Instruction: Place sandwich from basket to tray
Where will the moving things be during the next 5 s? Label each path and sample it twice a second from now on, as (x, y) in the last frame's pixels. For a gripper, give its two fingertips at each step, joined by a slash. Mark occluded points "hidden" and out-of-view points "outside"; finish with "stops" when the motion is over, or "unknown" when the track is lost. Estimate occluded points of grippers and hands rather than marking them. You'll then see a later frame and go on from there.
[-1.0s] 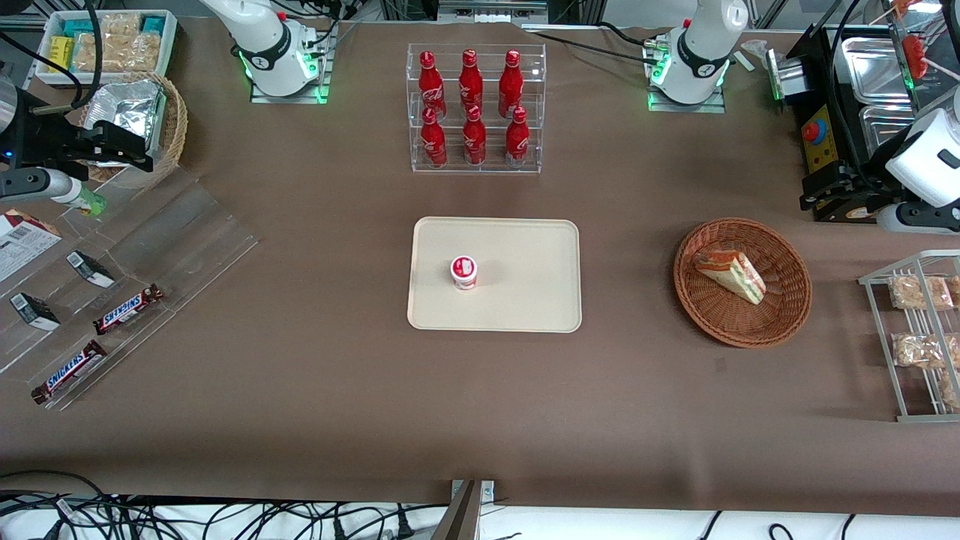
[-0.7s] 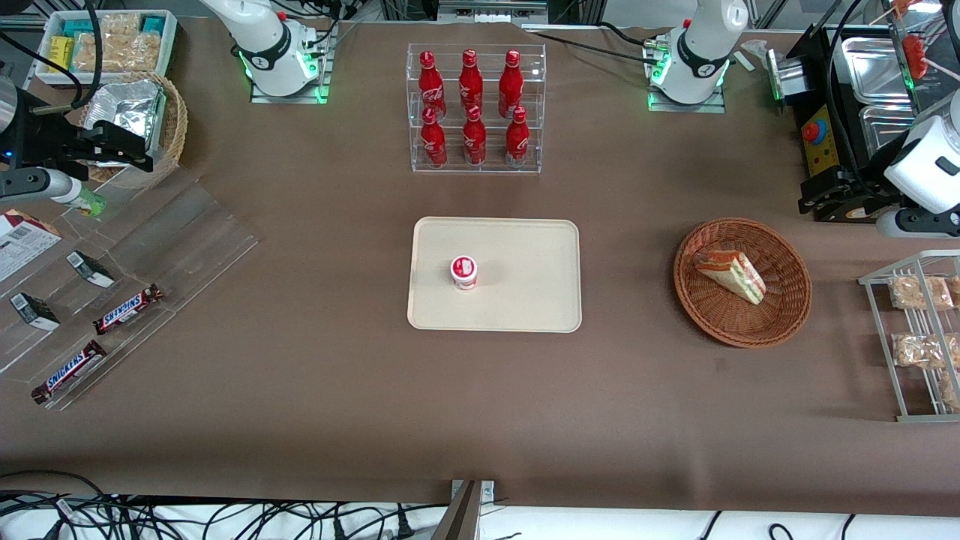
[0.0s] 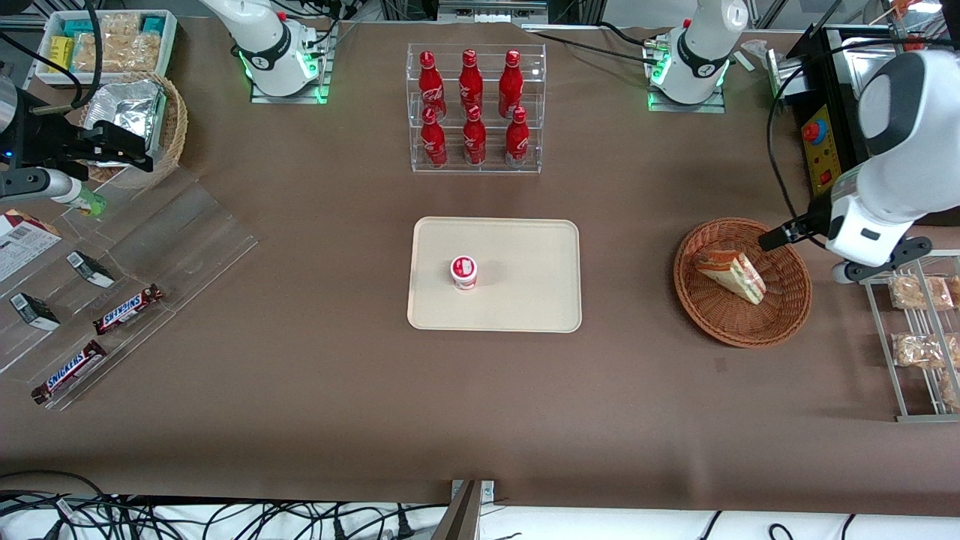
wrapped triangular sandwich: (732, 274) (732, 274) (732, 274) (732, 274) (732, 274) (747, 273) (765, 272) (756, 265) (691, 252) (612, 246) (557, 255)
gripper: (764, 244)/(810, 226) (748, 267)/(779, 238) (741, 275)/(764, 244) (728, 285)/(747, 253) (723, 283)/(739, 257) (731, 280)/(737, 270) (761, 273)/(767, 265) (768, 258)/(779, 254) (685, 240)/(697, 240) (607, 229)/(618, 230) (549, 239)/(558, 239)

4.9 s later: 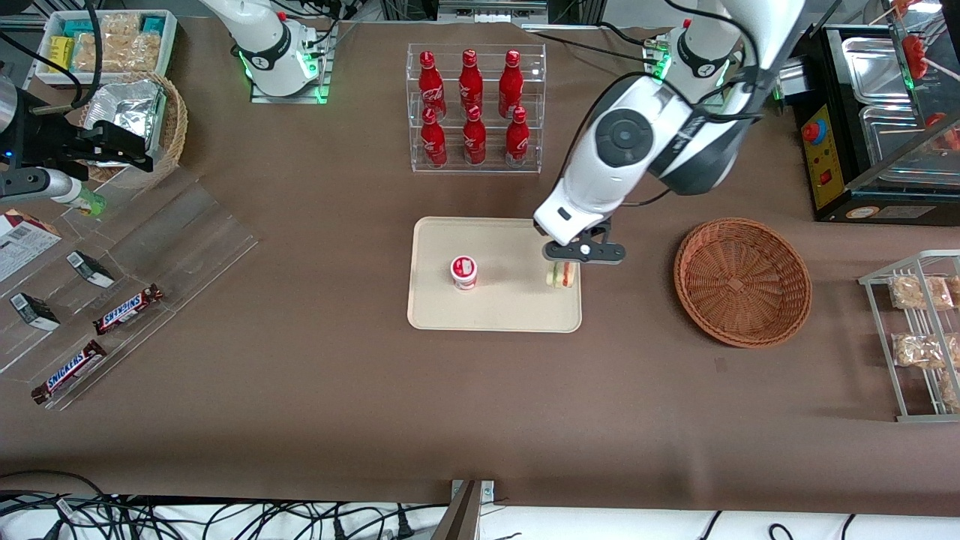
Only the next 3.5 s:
wrapped triangular sandwich: (562, 253) (542, 259) stops
gripper: (557, 238)/(567, 238) (537, 244)/(546, 244) (534, 252)/(543, 252) (523, 257)/(550, 256) (567, 275)/(611, 259) (640, 257)/(685, 230) (707, 241)/(756, 218) (781, 215)/(837, 202)

